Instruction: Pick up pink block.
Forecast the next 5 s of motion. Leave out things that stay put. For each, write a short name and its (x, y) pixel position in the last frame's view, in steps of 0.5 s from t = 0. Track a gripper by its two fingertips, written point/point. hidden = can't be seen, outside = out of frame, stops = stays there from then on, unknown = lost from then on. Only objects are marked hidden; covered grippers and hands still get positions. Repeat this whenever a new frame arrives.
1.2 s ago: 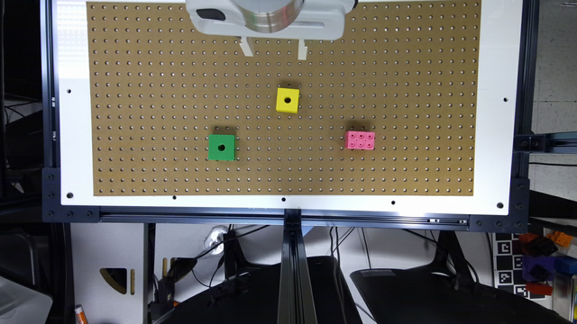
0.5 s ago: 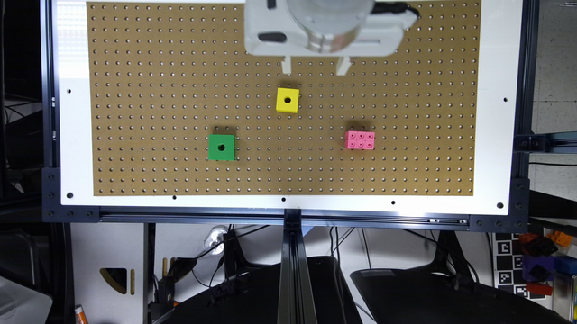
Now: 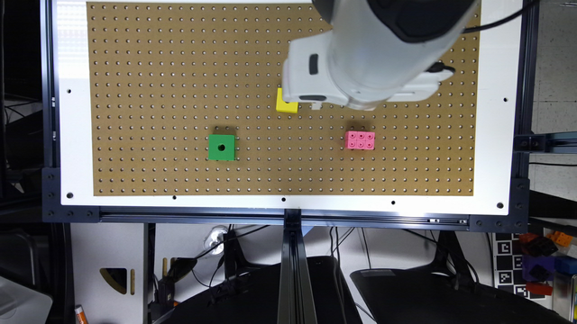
white robot gripper: (316, 109)/(370, 108) (324, 113)/(378, 113) (329, 121)/(381, 122) (334, 130)/(384, 131) (339, 138)/(386, 139) (343, 143)/(389, 144) (341, 142)/(386, 143) (340, 141)/(382, 142) (343, 141)/(379, 142) (346, 141)/(375, 142) (353, 142)/(387, 143)

